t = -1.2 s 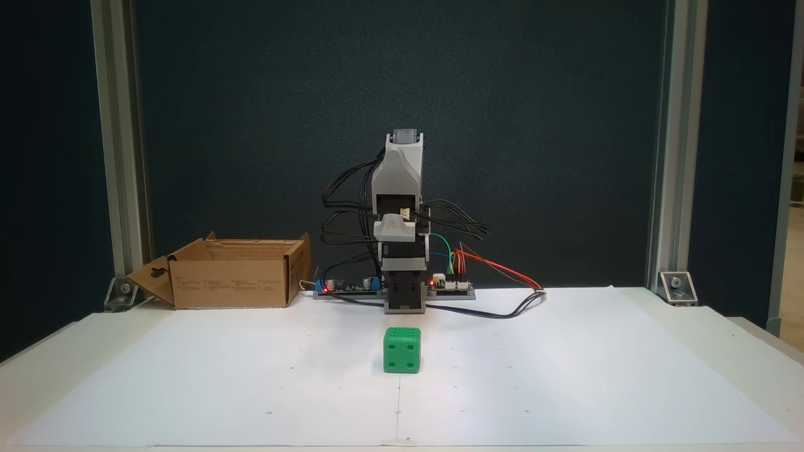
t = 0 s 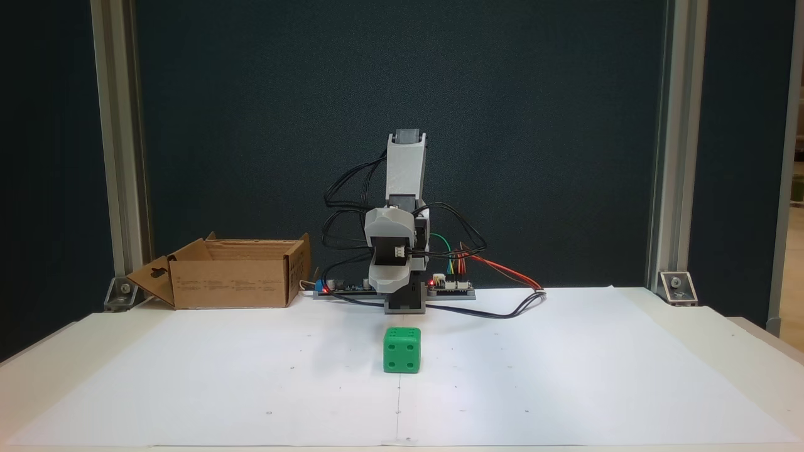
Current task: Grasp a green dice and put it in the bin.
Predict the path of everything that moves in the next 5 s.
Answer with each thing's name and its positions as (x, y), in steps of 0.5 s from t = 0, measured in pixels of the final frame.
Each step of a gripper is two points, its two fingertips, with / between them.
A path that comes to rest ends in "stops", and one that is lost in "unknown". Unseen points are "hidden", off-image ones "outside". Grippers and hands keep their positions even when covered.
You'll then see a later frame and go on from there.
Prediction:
gripper: (392, 220)/(393, 272) (389, 220)/(390, 272) (390, 209)/(390, 262) (379, 193)/(383, 248) (382, 195)/(392, 232) (395, 264)/(402, 259) (394, 315)/(402, 303) (396, 323)/(403, 310) (396, 344)/(404, 331) (406, 362)/(412, 344) (406, 377)/(412, 357)

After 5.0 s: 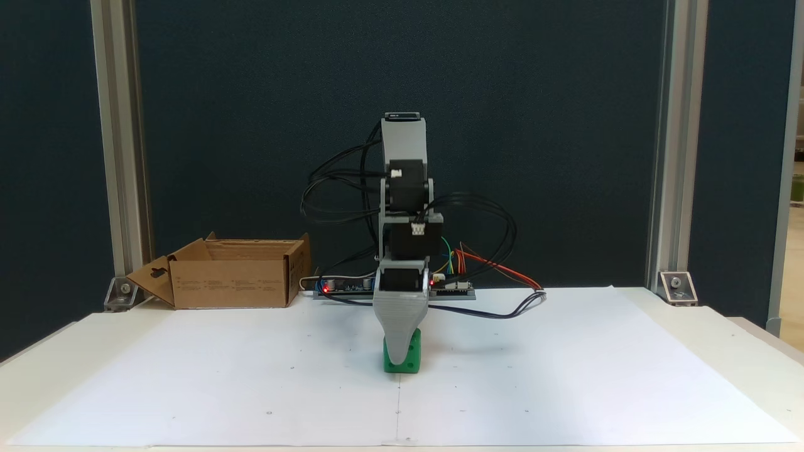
green dice: (402, 350) (402, 350) (402, 350) (401, 315) (356, 234) (291, 209) (242, 232) (234, 265) hidden hidden hidden
gripper: (406, 377)/(412, 357) (404, 385)/(411, 366) (402, 389)/(408, 373) (405, 386)/(409, 376) (383, 235)/(393, 238) (237, 200)/(259, 206) (218, 236)/(237, 240) (205, 237)/(241, 244) (179, 128)/(220, 165) (406, 208)/(406, 241) (395, 164)/(397, 220)

